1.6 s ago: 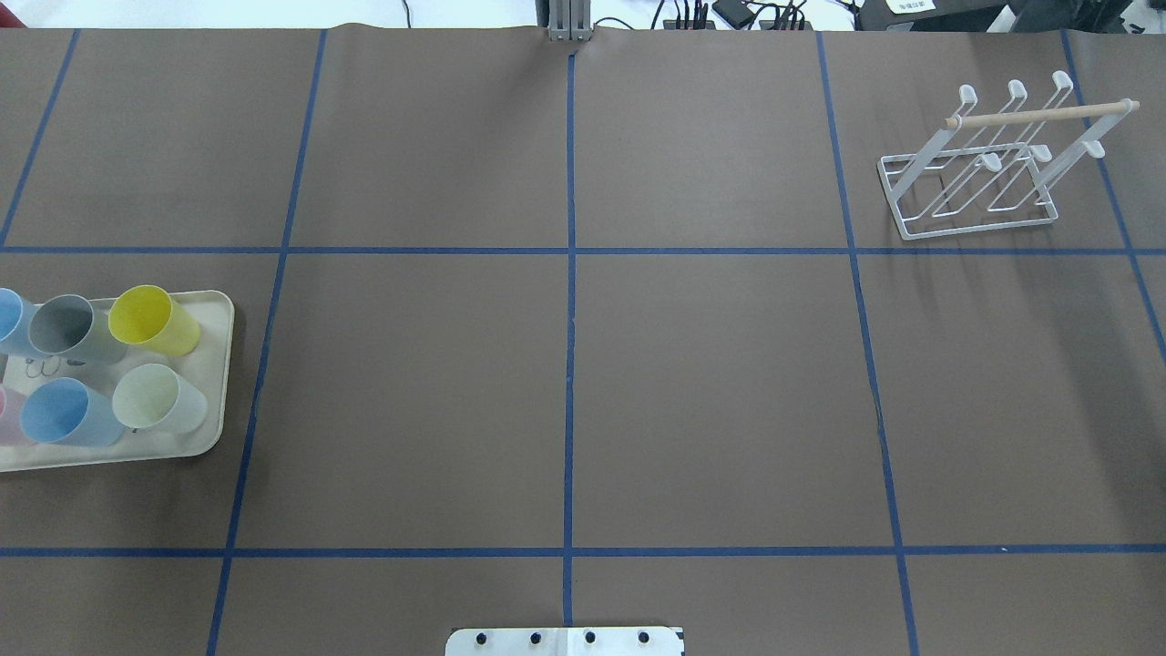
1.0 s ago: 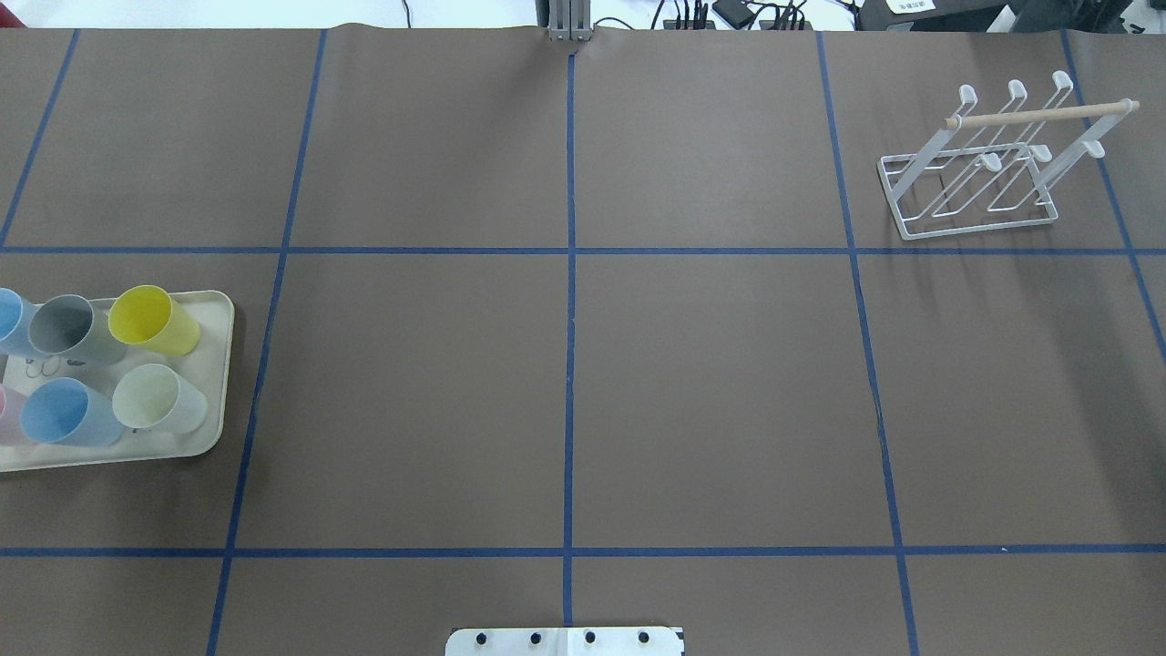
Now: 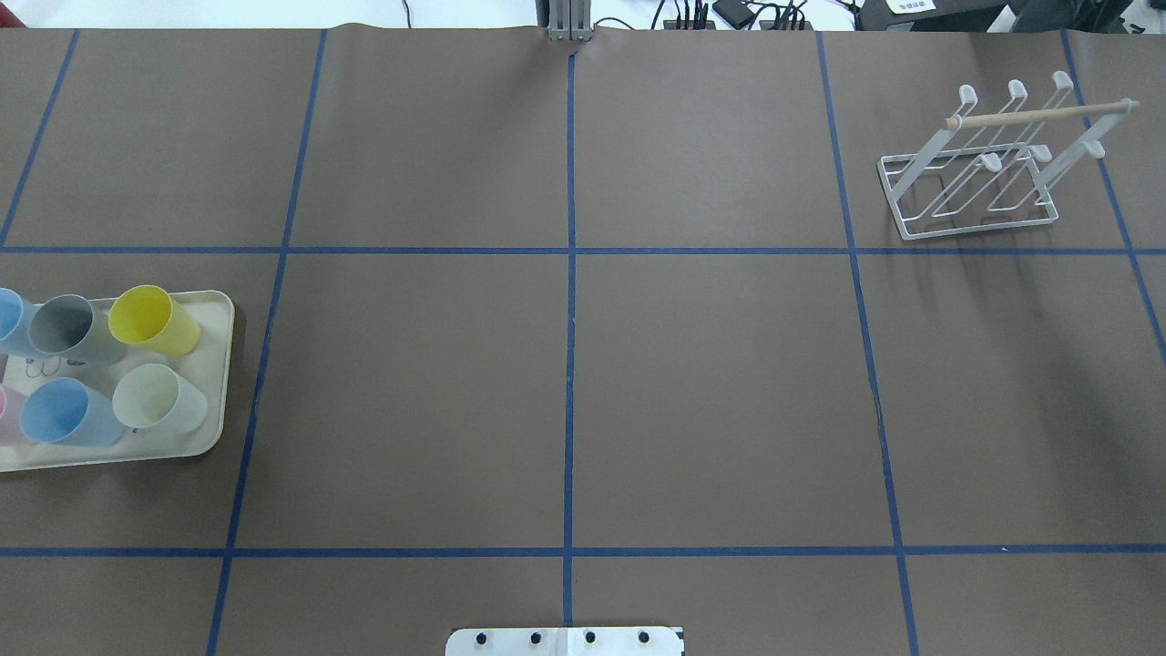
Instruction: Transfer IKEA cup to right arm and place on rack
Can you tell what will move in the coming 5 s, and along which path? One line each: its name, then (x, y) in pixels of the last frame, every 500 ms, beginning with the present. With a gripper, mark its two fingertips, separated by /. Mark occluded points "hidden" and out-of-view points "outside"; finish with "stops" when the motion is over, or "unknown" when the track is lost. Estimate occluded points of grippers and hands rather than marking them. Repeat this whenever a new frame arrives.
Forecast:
robot's right gripper: outside (1103, 147)/outside (1067, 129)/(1137, 116) (1045, 116)/(1115, 104) (1034, 115)/(1104, 103) (1030, 118)/(1100, 107) (1026, 116)/(1095, 105) (1025, 115)/(1095, 104) (1020, 110)/(1089, 99) (991, 71)/(1065, 69) (897, 50)/(976, 53)

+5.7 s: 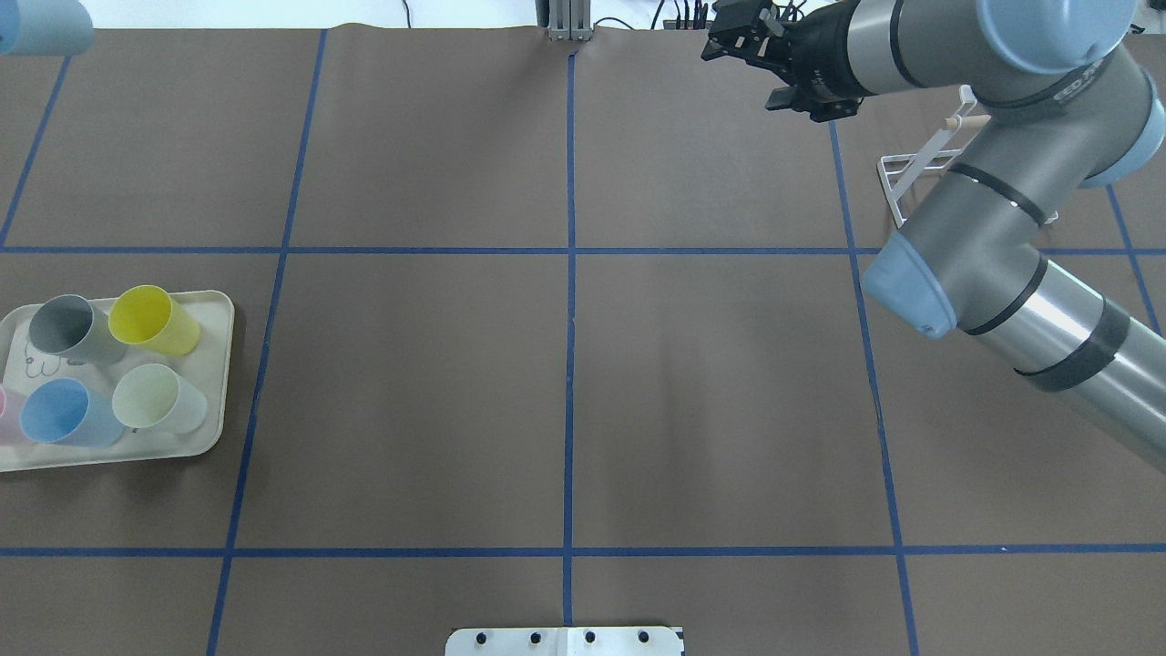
light blue cup: (40, 24) (209, 14) (397, 24) (443, 23) (469, 20) (500, 27) (527, 41) (550, 54) (559, 57) (556, 58) (673, 42)
robot's left gripper: outside (171, 35)/(171, 33) (410, 65)/(410, 63) (435, 55)/(435, 53) (471, 59)/(470, 57) (503, 69)/(502, 67) (538, 87)/(537, 85) (557, 104)/(556, 102) (564, 105)/(563, 104) (570, 124)/(557, 97) (571, 160)/(528, 69)
robot's right gripper: (709, 55)/(768, 100) (633, 37)/(681, 99) (604, 11)/(639, 87) outside/(622, 73) outside/(598, 67) outside/(586, 73) outside/(582, 72) outside/(582, 73) outside/(582, 72) outside/(575, 55) outside/(599, 28)

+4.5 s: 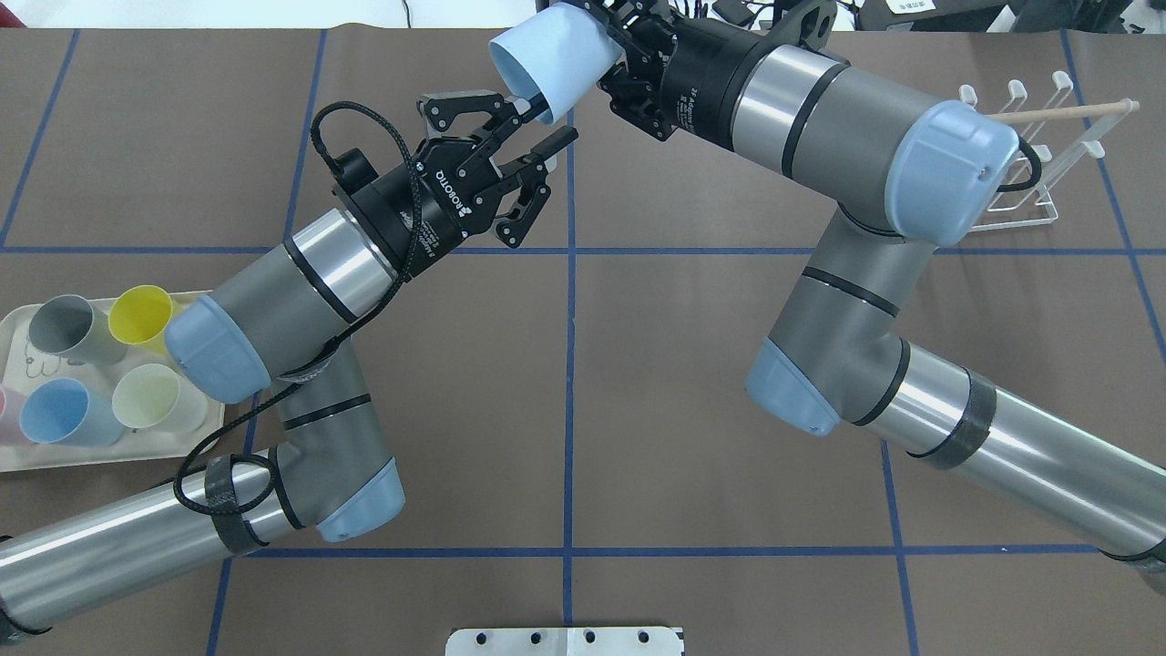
light blue cup: (556, 58) (681, 41) (807, 23) (933, 6) (1038, 51) (1141, 104) (1146, 123) (1140, 132) (1136, 132) (1131, 130) (1125, 128)
robot's left gripper: (570, 126)/(556, 95) (571, 161)/(526, 69) (561, 143)/(522, 51) (551, 129)/(536, 42) (522, 124)/(537, 40) (479, 140)/(507, 64) (471, 147)/(499, 73) (462, 158)/(489, 87) (462, 161)/(489, 91) (462, 164)/(489, 94) (457, 170)/(484, 102)
robot's right gripper: outside/(576, 54) outside/(603, 24) outside outside (1080, 5)/(1133, 6) (1144, 51)/outside (1157, 68)/outside (1136, 80)/outside (1128, 89)/outside (1116, 89)/outside (1106, 91)/(1161, 89)

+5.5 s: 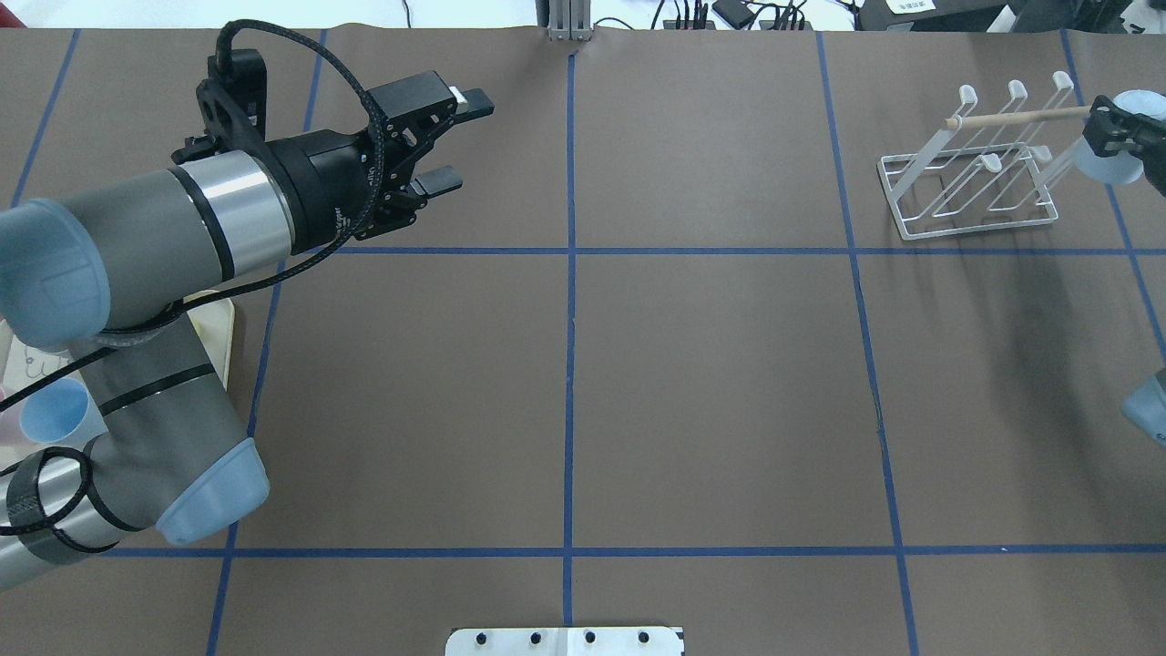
light blue cup: (1119, 137) (1096, 158) (1069, 175) stops
robot's left gripper: (457, 172)/(485, 104) (457, 173)/(485, 105) (457, 172)/(485, 104) (406, 172)/(436, 111) (201, 206)/(244, 184) (35, 248)/(90, 257) outside/(39, 304) outside/(40, 315) outside/(47, 317) (10, 271)/(61, 309) (17, 267)/(66, 305)
robot's right gripper: (1099, 103)/(1153, 101) (1095, 106)/(1159, 105) (1090, 103)/outside (1065, 91)/(1139, 90) (1023, 73)/(1093, 84) (959, 65)/(1018, 91) (899, 40)/(954, 81) (834, 57)/(888, 101) (803, 59)/(857, 102) (791, 51)/(846, 95) (788, 48)/(843, 92)

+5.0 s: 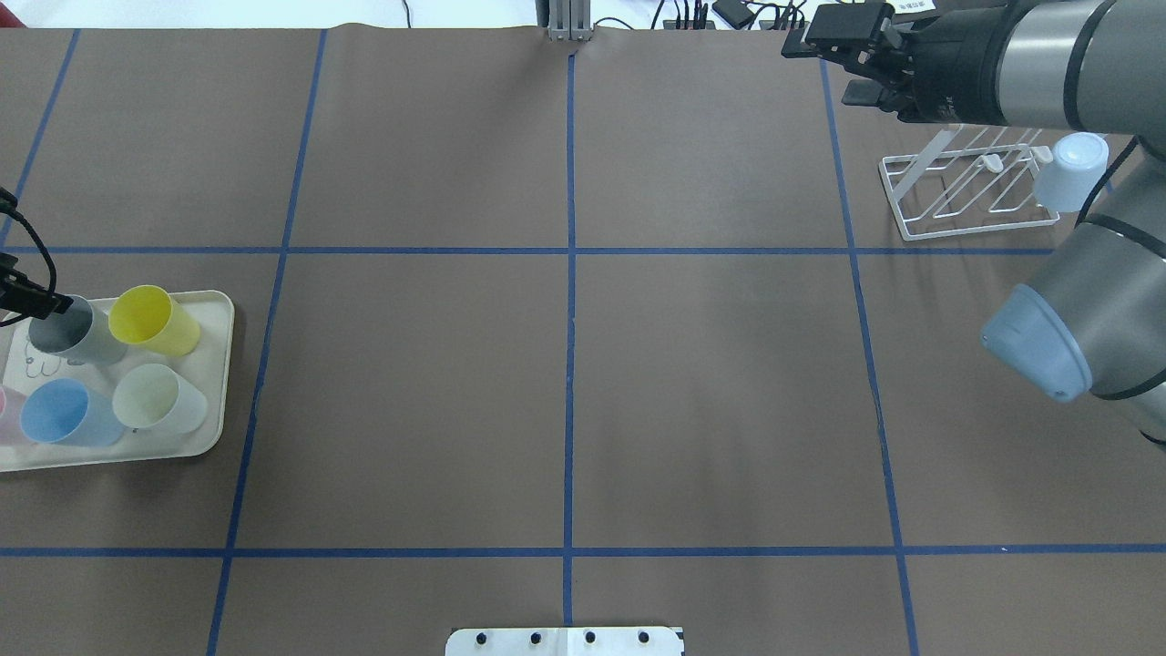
grey cup: (76, 330) (76, 330) (76, 330) (76, 330) (76, 330) (76, 330) (71, 331) (50, 317) (14, 221) (56, 99) (129, 41)
robot's left gripper: (17, 267)/(66, 306) (17, 271)/(66, 308) (19, 280)/(66, 315) (35, 293)/(70, 319) (52, 302)/(70, 317) (51, 306)/(66, 318) (51, 317)/(54, 319) (17, 305)/(19, 307) outside (15, 103)/(18, 102) (94, 51)/(95, 49)

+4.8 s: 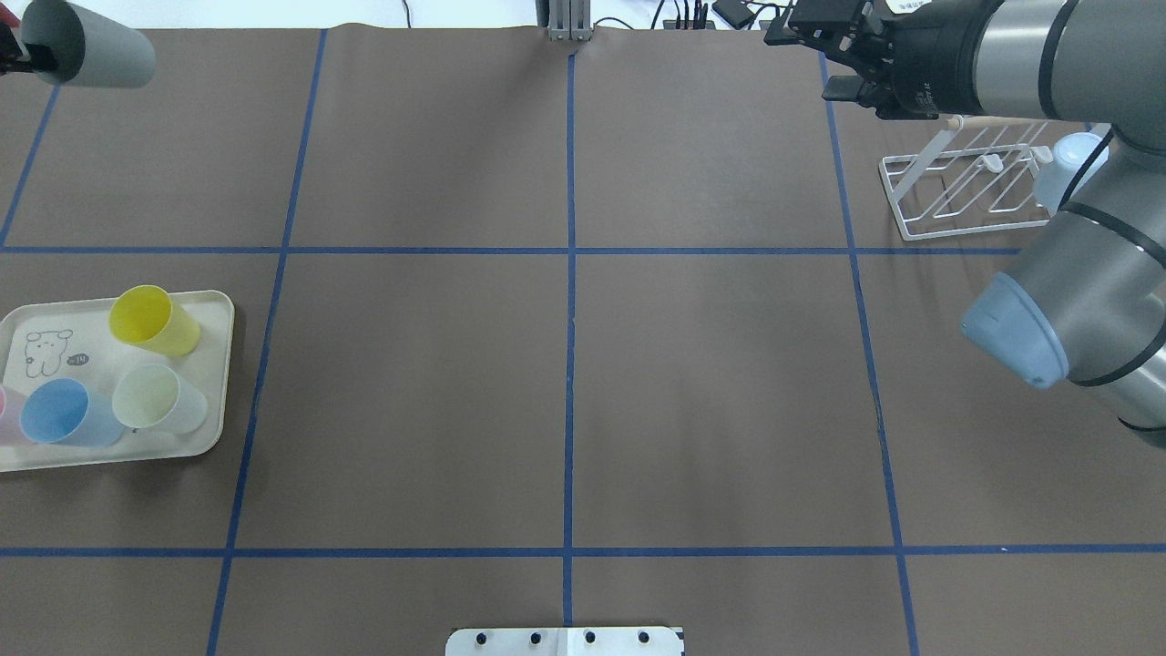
grey cup: (89, 46) (199, 34) (342, 40) (382, 33) (372, 24) (421, 44) (460, 67) (483, 86) (494, 98) (502, 106) (512, 113)
robot's left gripper: (57, 61)/(59, 59) (181, 64)/(181, 61) (340, 88)/(339, 84) (377, 78)/(375, 74) (380, 75)/(378, 71) (428, 96)/(426, 92) (464, 123)/(462, 119) (485, 136)/(483, 132) (497, 151)/(495, 147) (504, 151)/(501, 148) (514, 162)/(512, 159)
robot's right gripper: (771, 37)/(823, 89) (766, 38)/(816, 94) (722, 38)/(763, 106) (598, 13)/(638, 97) (512, 37)/(554, 118) (508, 28)/(546, 109) (511, 27)/(549, 107) (507, 28)/(546, 108) (502, 35)/(541, 114) stops

